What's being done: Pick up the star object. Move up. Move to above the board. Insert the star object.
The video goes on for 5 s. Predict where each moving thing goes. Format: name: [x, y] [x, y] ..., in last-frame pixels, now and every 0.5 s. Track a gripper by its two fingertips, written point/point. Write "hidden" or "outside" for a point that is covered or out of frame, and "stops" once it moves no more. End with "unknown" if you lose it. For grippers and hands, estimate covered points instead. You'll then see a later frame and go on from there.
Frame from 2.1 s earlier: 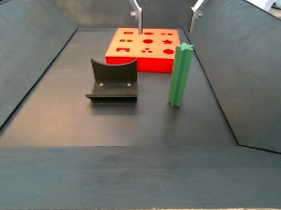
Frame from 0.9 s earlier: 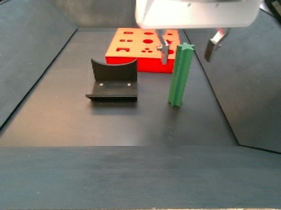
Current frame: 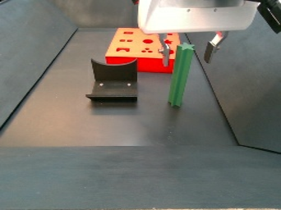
green star peg: [180, 75] [185, 75] [183, 74] [182, 69] [184, 55] [187, 34] [189, 21] hidden hidden hidden hidden
gripper: [168, 64]/[204, 62] [179, 64]/[195, 63] [177, 62]/[193, 61] [177, 60]/[193, 59] [179, 43]/[197, 42] [179, 14]/[198, 13] outside outside outside outside outside

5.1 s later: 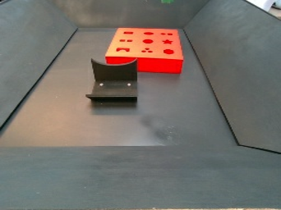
green star peg: hidden hidden hidden [160, 14] [164, 16] [167, 18] [169, 20] [169, 25] [169, 31] [169, 34] [168, 34]
gripper: outside outside outside outside [158, 5]/[169, 3] [162, 5]/[174, 4] [164, 5]/[176, 4] [164, 12]/[175, 10] [164, 23]/[175, 21] stops

